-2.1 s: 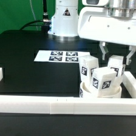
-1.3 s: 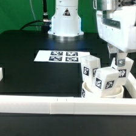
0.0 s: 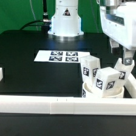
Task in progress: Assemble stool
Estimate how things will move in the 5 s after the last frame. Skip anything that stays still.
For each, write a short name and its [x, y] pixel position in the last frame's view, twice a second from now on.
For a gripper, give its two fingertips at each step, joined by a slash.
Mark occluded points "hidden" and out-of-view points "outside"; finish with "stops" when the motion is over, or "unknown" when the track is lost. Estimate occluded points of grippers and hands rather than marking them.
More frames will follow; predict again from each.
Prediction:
round white stool seat: [103, 92] [103, 92] [103, 92] [103, 92] [103, 92] [103, 92] [103, 92] [103, 92] [102, 92] [103, 91] [106, 90]
white stool leg: [91, 72] [91, 72] [91, 72] [91, 72] [91, 72] [91, 72] [91, 72] [91, 72] [91, 72] [92, 71] [96, 70]
white stool leg: [106, 83] [106, 83] [106, 83] [106, 83] [106, 83] [106, 83] [106, 83] [106, 83] [104, 83] [105, 82] [107, 82]
gripper: [116, 55]/[126, 63] [117, 56]/outside [115, 57]/outside [116, 59]/outside [119, 62]/outside [116, 64]/[125, 57] [117, 67]/[119, 60] [116, 68]/[118, 63] [115, 67]/[118, 63] [112, 66]/[122, 65] [116, 65]/[130, 66]

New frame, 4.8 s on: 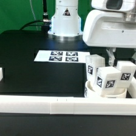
round white stool seat: [106, 91] [107, 90] [112, 90] [112, 87] [110, 85] [110, 86] [108, 86] stops
white stool leg: [124, 75] [123, 75] [124, 75] [125, 73] [122, 71] [120, 72] stops
white stool leg: [95, 70] [97, 70] [101, 70] [104, 67] [106, 65] [104, 66] [103, 66] stops
white stool leg: [107, 82] [108, 81] [115, 82] [112, 78] [108, 75] [106, 76] [104, 76] stops
gripper: [115, 65]/[128, 65] [116, 64]/[131, 66] [121, 64]/[134, 67] [127, 63]/[135, 67] [130, 63]/[132, 67] [131, 62]/[132, 68] [134, 47]/outside [127, 49]/outside [121, 51]/outside [122, 52]/outside [127, 53]/outside

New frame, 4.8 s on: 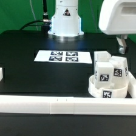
white stool leg: [119, 71] [119, 71] [119, 71] [119, 71] [118, 72] [118, 72] [117, 72] [117, 72] [119, 72] [121, 73] [124, 73]
white stool leg: [104, 76] [104, 76] [104, 76] [104, 76] [102, 76] [100, 77] [99, 77] [99, 77] [100, 77] [102, 77] [104, 77]
gripper: [125, 53]/outside [127, 55]/outside [128, 58]/outside [122, 64]/[131, 57] [116, 66]/[125, 59] [119, 64]/[124, 61] [119, 64]/[124, 61] [117, 64]/[125, 61] [115, 62]/[128, 62] [115, 61]/[129, 63] [120, 60]/[132, 63]

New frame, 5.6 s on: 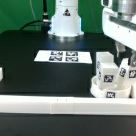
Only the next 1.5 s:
round white stool seat: [111, 87] [110, 85] [109, 84] [108, 84]
white stool leg: [105, 67] [107, 66] [110, 66] [109, 65]
white stool leg: [107, 77] [106, 74] [105, 71] [102, 71]
gripper: [123, 59]/[130, 64] [124, 60]/[125, 64] [131, 60]/[128, 64] [130, 60]/[126, 64]

